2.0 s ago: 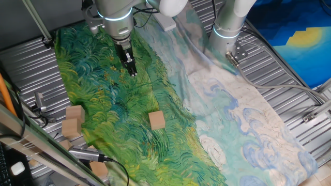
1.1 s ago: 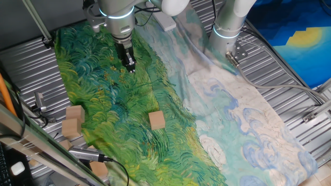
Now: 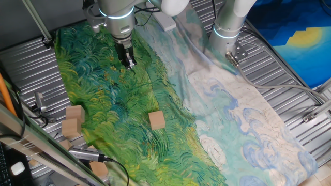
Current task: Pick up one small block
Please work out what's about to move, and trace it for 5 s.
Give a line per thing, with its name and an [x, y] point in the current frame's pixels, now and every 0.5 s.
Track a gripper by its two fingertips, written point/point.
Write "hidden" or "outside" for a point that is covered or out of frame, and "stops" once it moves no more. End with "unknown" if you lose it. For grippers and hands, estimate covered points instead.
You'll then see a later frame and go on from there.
gripper: [128, 69]/[128, 69] [128, 69]/[128, 69] [128, 69]/[128, 69] [128, 69]/[128, 69] [128, 69]/[128, 69] [130, 71]/[130, 71] [131, 79]/[131, 79] [133, 87]/[133, 87] stops

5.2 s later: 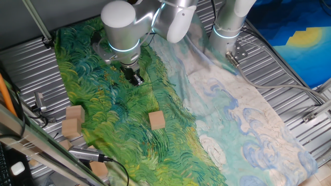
gripper: [134, 85]/[134, 85] [134, 85]/[134, 85] [135, 85]/[135, 85] [142, 95]/[142, 95] [150, 111]/[150, 111] [154, 118]/[154, 118] [156, 120]/[153, 115] [157, 120]/[151, 110] [159, 119]/[147, 106] [159, 118]/[147, 106] [163, 122]/[147, 108]

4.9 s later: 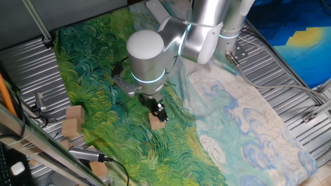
small wooden block: [157, 120] [157, 120] [157, 120] [157, 120] [157, 120] [157, 120] [157, 120] [157, 120] [155, 117] [151, 110] [145, 101]
gripper: [162, 121]/[146, 106] [164, 127]/[151, 114] [162, 127]/[151, 114] [161, 123]/[151, 106] [160, 126]/[153, 108] [159, 126]/[154, 111] [159, 129]/[153, 114] [159, 127]/[153, 114] [159, 124]/[153, 114] [153, 111]/[147, 101] [144, 95]/[136, 86]

